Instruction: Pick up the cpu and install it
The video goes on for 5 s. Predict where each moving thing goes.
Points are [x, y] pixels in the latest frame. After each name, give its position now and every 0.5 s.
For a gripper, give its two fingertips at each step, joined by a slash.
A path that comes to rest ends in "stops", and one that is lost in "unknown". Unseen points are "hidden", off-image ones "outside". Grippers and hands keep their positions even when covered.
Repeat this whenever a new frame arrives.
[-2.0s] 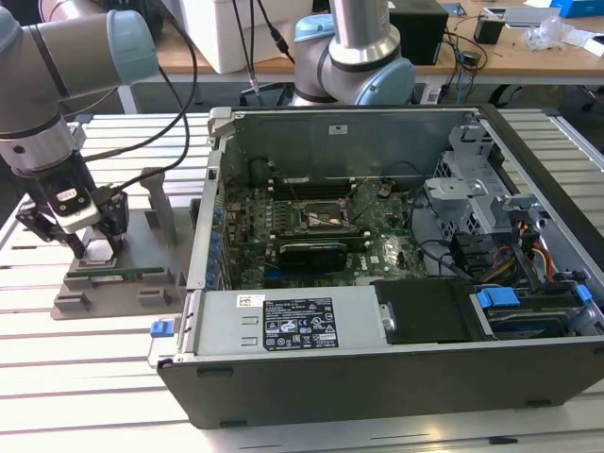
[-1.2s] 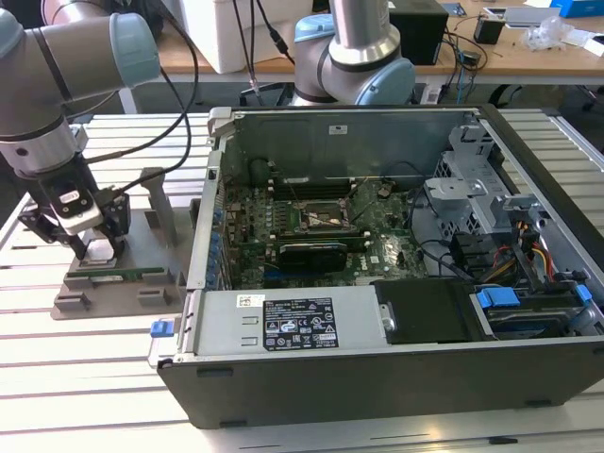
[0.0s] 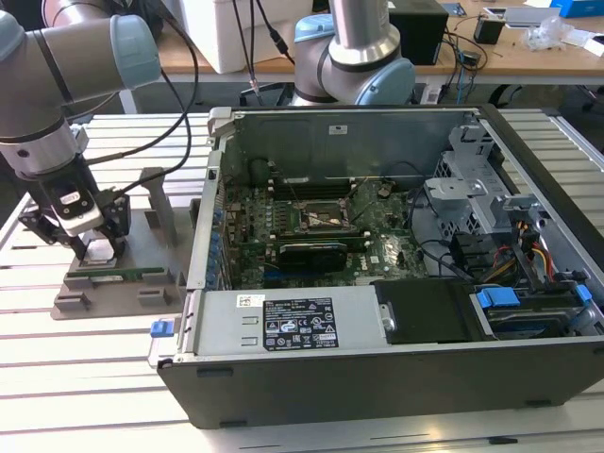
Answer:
silver square CPU: [98, 252] [95, 252] [92, 252] [92, 252] [92, 251] [92, 250] [84, 237] [75, 225] [68, 213] [60, 201] [53, 188]
gripper: [118, 252]/[84, 256] [109, 253]/[79, 256] [110, 253]/[79, 256] [110, 253]/[79, 256] [110, 253]/[79, 256] [108, 248]/[77, 252] [103, 239]/[70, 242] [95, 225]/[61, 228] [88, 211]/[53, 215] [83, 202]/[47, 205] [77, 191]/[40, 194]

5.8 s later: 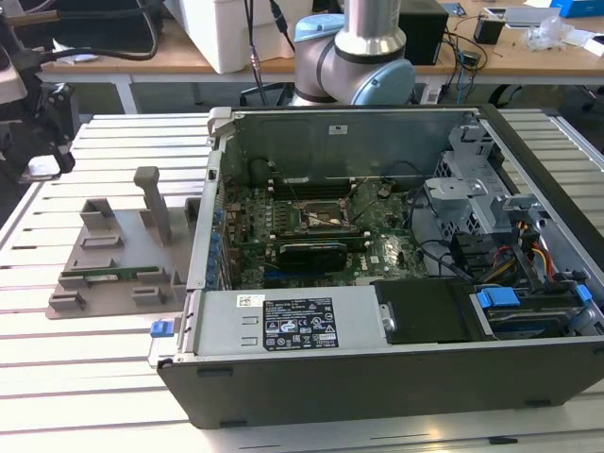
silver square CPU: [42, 169] [36, 158] [30, 147] [24, 136] [21, 126] [43, 125] [72, 125] [93, 125] [125, 124] [151, 123] [175, 122]
gripper: [66, 168]/[27, 172] [60, 157]/[19, 160] [54, 145]/[12, 148] [47, 131]/[4, 134] [47, 130]/[4, 133] [74, 127]/[32, 130] [102, 128]/[60, 131] [123, 128]/[82, 131] [154, 128]/[113, 130] [176, 127]/[136, 130] [203, 127]/[163, 130]

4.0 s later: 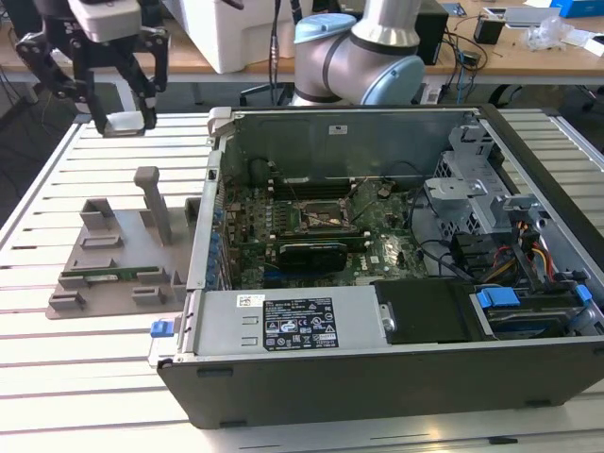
silver square CPU: [125, 124] [151, 123] [175, 122] [197, 122] [223, 122] [248, 124] [270, 129] [286, 136] [296, 141] [309, 145] [318, 150]
gripper: [154, 128]/[113, 130] [176, 127]/[136, 130] [203, 127]/[163, 130] [225, 127]/[186, 130] [250, 127]/[211, 130] [272, 128]/[234, 130] [290, 134]/[253, 136] [305, 141]/[270, 143] [317, 146]/[282, 148] [327, 150]/[293, 152] [336, 155]/[303, 157]

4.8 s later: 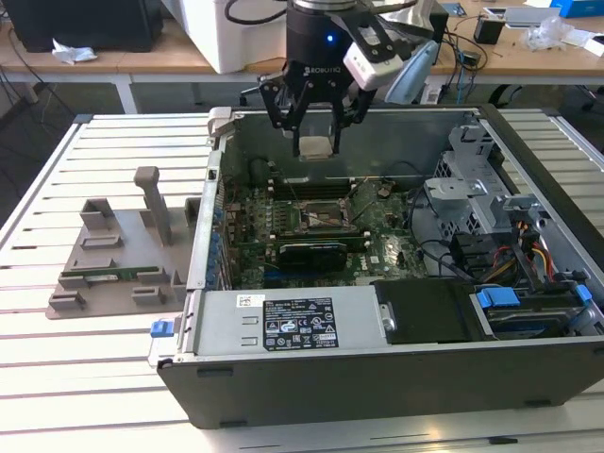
silver square CPU: [316, 148] [321, 153] [325, 158] [325, 162] [327, 167] [331, 173] [334, 178] stops
gripper: [333, 153]/[300, 155] [339, 157]/[307, 159] [339, 162]/[307, 164] [338, 167]/[307, 169] [340, 171]/[310, 173] [344, 176]/[315, 178] [347, 182]/[318, 184] stops

